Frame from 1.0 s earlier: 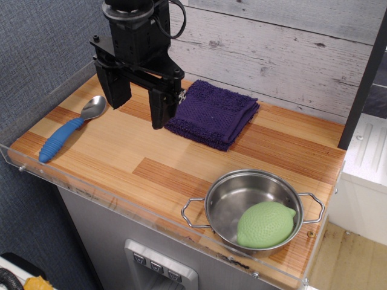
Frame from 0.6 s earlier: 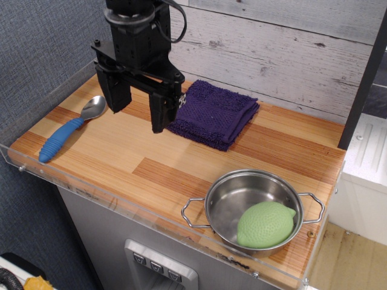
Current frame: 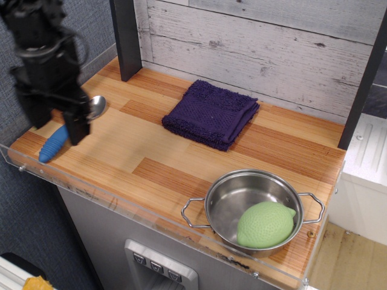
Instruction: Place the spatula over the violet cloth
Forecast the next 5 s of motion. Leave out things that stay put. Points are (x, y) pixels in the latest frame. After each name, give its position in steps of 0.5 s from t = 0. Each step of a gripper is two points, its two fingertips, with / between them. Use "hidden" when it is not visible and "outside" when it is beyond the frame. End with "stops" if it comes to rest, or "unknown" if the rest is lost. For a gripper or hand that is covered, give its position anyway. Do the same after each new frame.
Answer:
blue-handled metal spoon: (71, 128) (71, 128) (71, 128) (66, 130) (61, 121) (116, 99) (186, 93) (196, 103) (197, 112) stops
black robot gripper: (41, 126)/(78, 142) (31, 132)/(67, 146) (31, 141)/(67, 152) (39, 144)/(63, 152) (40, 137)/(59, 144) (96, 115)/(114, 122) (164, 108)/(183, 115) (174, 117)/(194, 124) (175, 126)/(195, 134) (136, 86)/(174, 96) (93, 86)/(134, 98)

